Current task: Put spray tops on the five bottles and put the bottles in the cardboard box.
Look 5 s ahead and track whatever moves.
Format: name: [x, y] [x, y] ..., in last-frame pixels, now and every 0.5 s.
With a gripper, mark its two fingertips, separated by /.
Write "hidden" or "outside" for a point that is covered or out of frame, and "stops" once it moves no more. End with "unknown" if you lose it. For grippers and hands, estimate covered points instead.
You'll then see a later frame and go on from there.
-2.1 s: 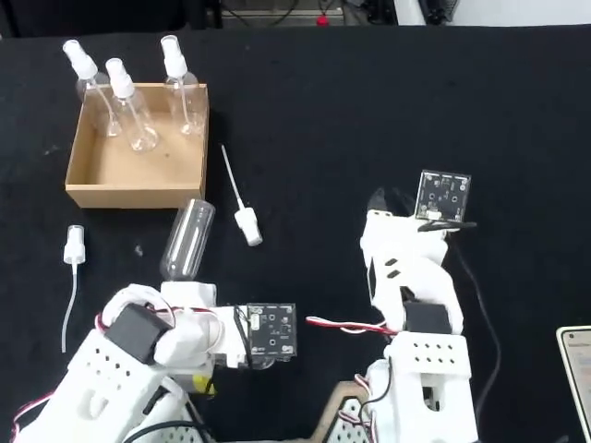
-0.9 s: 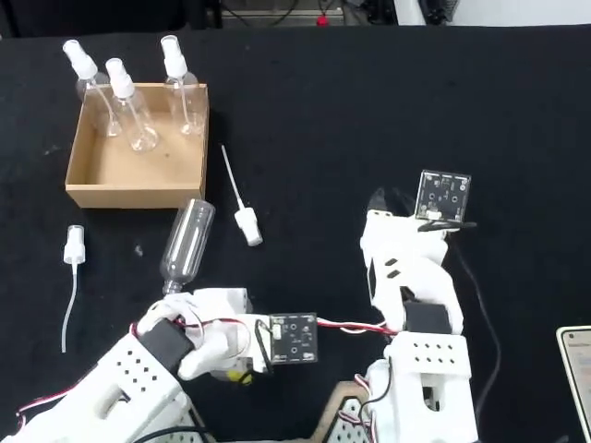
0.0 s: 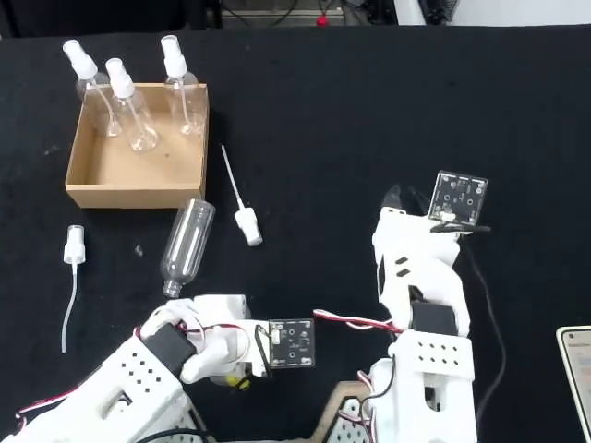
clear plastic bottle: [232, 353] [231, 345] [208, 329] [171, 306] [63, 297] [20, 330] [35, 340] stops
left gripper: [238, 337]/[246, 388] [240, 332]/[248, 370] [213, 316]/[230, 349] [168, 291]/[199, 317] [51, 291]/[93, 291] [9, 328]/[46, 321] [18, 333]/[56, 322] [17, 330]/[57, 315] [18, 330]/[59, 313] [16, 327]/[53, 308] [16, 326]/[53, 305]

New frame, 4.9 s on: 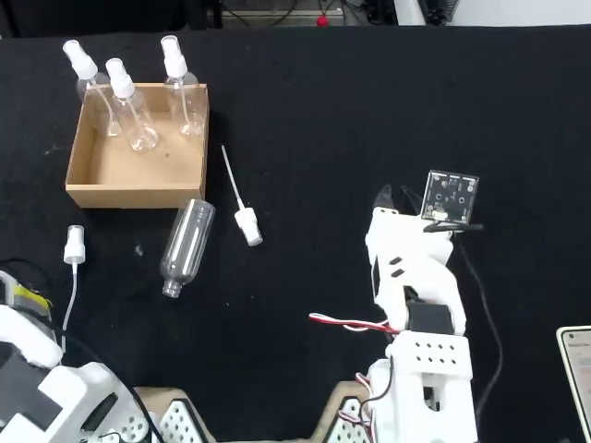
clear plastic bottle: [37, 341] [37, 341] [44, 340] [44, 340] [44, 340] hidden [54, 339] [74, 338] stops
white spray top with straight tube: [242, 205] [242, 205] [242, 205] [242, 205] [242, 205] [242, 205] [242, 205] [242, 205] [242, 205] hidden [286, 202]
left gripper: [16, 326]/[52, 305] [18, 325]/[59, 305] [28, 326]/[72, 307] [27, 324]/[71, 305] [19, 320]/[60, 300] [3, 312]/[35, 292] [14, 308]/[48, 289] [39, 317]/[73, 294] stops
right gripper: [388, 185]/[402, 186] [388, 185]/[402, 186] [388, 185]/[402, 186] [388, 185]/[402, 186] [380, 188]/[394, 188] [362, 196]/[376, 195] [301, 215]/[315, 209] [253, 237]/[271, 227] [239, 231]/[263, 218] [248, 227]/[267, 218] [292, 223]/[309, 213]

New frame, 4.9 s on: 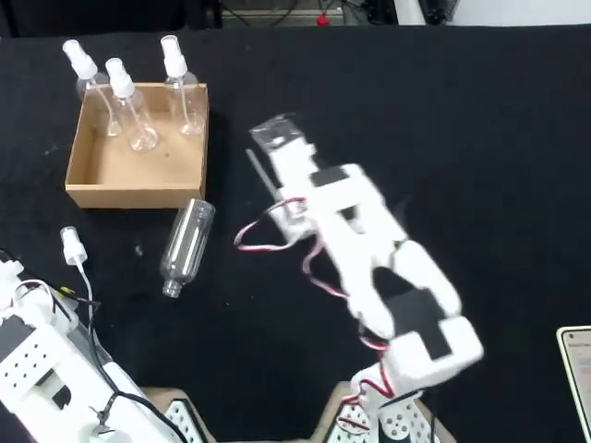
white spray top with straight tube: [281, 200] [307, 210] [333, 219] [344, 222] [344, 213] [345, 211] [345, 210] [342, 220] [338, 231] [339, 237] [347, 234]
right gripper: [285, 222]/[303, 213] [321, 226]/[335, 212] [356, 230]/[367, 212] [360, 233]/[363, 212] [349, 223]/[352, 205] [367, 218]/[380, 201] [367, 218]/[380, 199] [350, 218]/[365, 202] [331, 217]/[348, 207] [322, 217]/[341, 209] [329, 213]/[348, 206]

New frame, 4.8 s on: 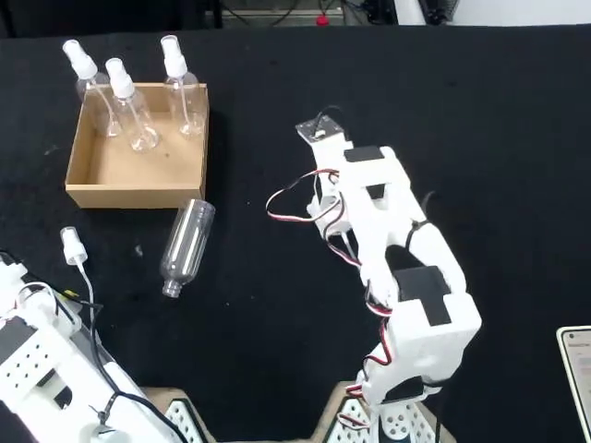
clear plastic bottle: [77, 339] [78, 338] [79, 337] [94, 311] [131, 247] [252, 246] [262, 243] [260, 239] [253, 236] [248, 234] [248, 234]
white spray top with straight tube: [344, 236] [351, 230] [357, 223] [371, 207] [395, 175] [410, 132] [358, 108] [333, 81] [308, 84] [279, 88] [256, 103]
left gripper: [42, 318]/[78, 295] [44, 317]/[79, 295] [45, 316]/[80, 294] [65, 283]/[105, 268] [113, 201]/[164, 204] [260, 199]/[300, 225] [261, 202]/[304, 229] [253, 196]/[296, 220] [242, 195]/[287, 213] [233, 194]/[279, 208] [233, 194]/[279, 209]
right gripper: [327, 216]/[345, 209] [333, 209]/[352, 201] [339, 202]/[358, 194] [354, 180]/[375, 174] [381, 137]/[406, 135] [404, 91]/[434, 98] [349, 68]/[381, 73] [322, 45]/[354, 54] [296, 49]/[326, 56] [266, 53]/[297, 58] [241, 66]/[273, 70]

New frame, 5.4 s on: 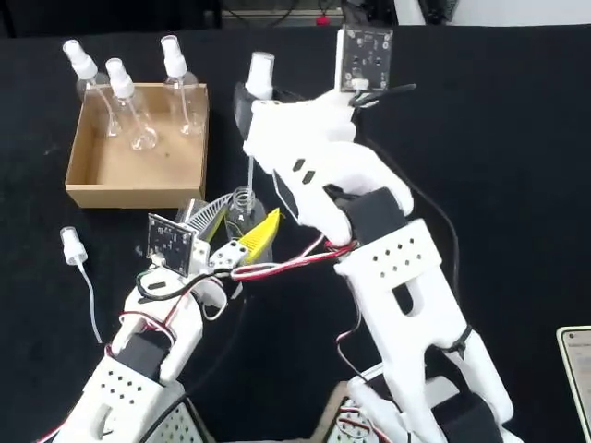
clear plastic bottle: [248, 234] [247, 234] [247, 234] [248, 234] [248, 235] [248, 236] [248, 236] [248, 237] [231, 229] [185, 205] [139, 181]
white spray top with straight tube: [257, 120] [247, 164] [249, 205] [249, 209] [246, 205] [246, 205] [245, 205] [245, 206] [227, 199] [176, 174] [126, 150]
left gripper: [233, 194]/[279, 209] [229, 196]/[277, 211] [227, 198]/[275, 211] [228, 198]/[276, 211] [228, 198]/[277, 212] [230, 199]/[278, 213] [231, 198]/[279, 213] [232, 199]/[280, 214] [211, 191]/[261, 203] [156, 168]/[211, 173] [102, 146]/[162, 143]
right gripper: [240, 84]/[272, 89] [226, 135]/[261, 129] [227, 177]/[264, 162] [228, 184]/[266, 171] [224, 187]/[257, 177] [230, 187]/[261, 175] [252, 151]/[272, 141] [246, 150]/[263, 142] [251, 175]/[268, 168] [279, 185]/[295, 179] [308, 194]/[322, 190]

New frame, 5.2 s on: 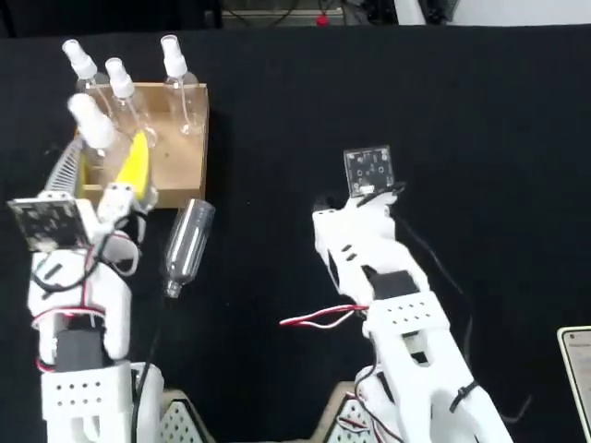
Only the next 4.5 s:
clear plastic bottle: [120, 172] [112, 159] [103, 147] [95, 135] [90, 139] [84, 142] [85, 149] [87, 153] stops
white spray top with straight tube: [106, 140] [97, 129] [88, 117] [79, 105] [75, 109] [71, 113] [73, 121] [75, 126] stops
left gripper: [80, 137]/[142, 131] [76, 127]/[130, 120] [71, 117]/[119, 110] [66, 108]/[107, 99] [61, 110]/[101, 100] [56, 113]/[96, 102] [57, 120]/[96, 110] [61, 126]/[98, 116] stops

